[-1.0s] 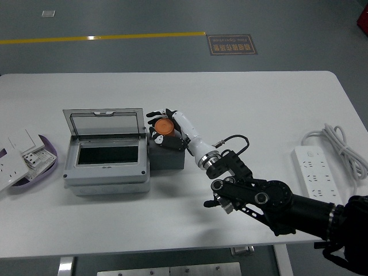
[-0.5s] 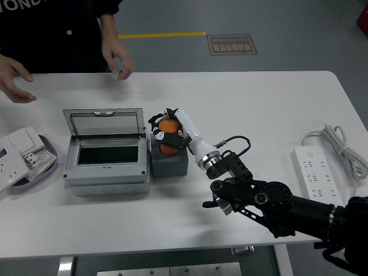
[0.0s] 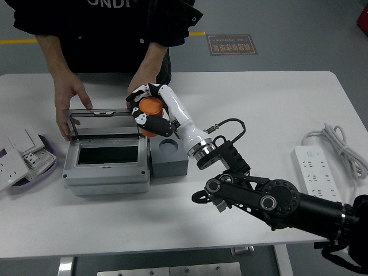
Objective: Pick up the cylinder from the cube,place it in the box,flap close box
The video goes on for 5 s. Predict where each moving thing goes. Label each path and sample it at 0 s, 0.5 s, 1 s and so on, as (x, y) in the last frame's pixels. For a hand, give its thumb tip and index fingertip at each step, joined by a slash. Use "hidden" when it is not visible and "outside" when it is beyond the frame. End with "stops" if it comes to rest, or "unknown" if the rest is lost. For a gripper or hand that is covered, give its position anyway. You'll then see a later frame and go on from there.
orange cylinder: (151, 117) (120, 148) (133, 148) (132, 150) (132, 150) (125, 152) (110, 163) hidden hidden hidden hidden
transparent hinged box lid: (105, 123) (105, 123) (106, 123) (108, 123) (109, 124) (110, 124) (110, 124) (110, 124) (109, 125) (109, 131) (111, 153)
white and black robot hand: (133, 110)/(127, 100) (94, 148)/(89, 146) (110, 148)/(104, 144) (110, 153)/(104, 148) (112, 155)/(106, 149) (109, 148)/(102, 143) (100, 140)/(91, 134) (97, 125)/(88, 118) (110, 114)/(104, 105) (98, 134)/(96, 118) (90, 168)/(90, 145)
human hand on the left: (90, 108)/(68, 140) (90, 109)/(69, 139) (90, 109)/(70, 138) (91, 108)/(72, 138) (93, 108)/(73, 139) (94, 108)/(74, 139) (94, 108)/(74, 139) (93, 107)/(74, 139) (93, 108)/(74, 139) (93, 109)/(74, 139) (73, 86)/(52, 113)
human hand on the right: (129, 107)/(144, 125) (131, 109)/(148, 131) (132, 109)/(150, 129) (134, 109)/(151, 130) (135, 109)/(152, 131) (136, 109)/(153, 131) (136, 109)/(154, 131) (137, 108)/(154, 131) (137, 108)/(154, 136) (137, 108)/(155, 125) (137, 103)/(148, 115)

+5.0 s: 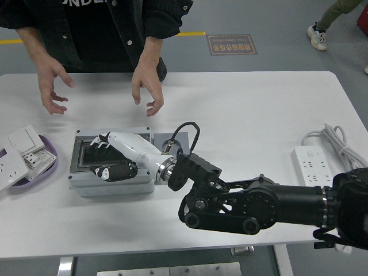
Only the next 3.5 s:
white and black robot hand: (90, 168)/(90, 145) (142, 114)/(140, 96) (226, 84)/(221, 60) (241, 95)/(236, 72) (259, 102)/(244, 76) (268, 102)/(249, 76) (272, 100)/(253, 75) (275, 99)/(255, 74)
human hand on the right: (137, 103)/(148, 115) (27, 69)/(32, 77) outside outside outside outside outside outside

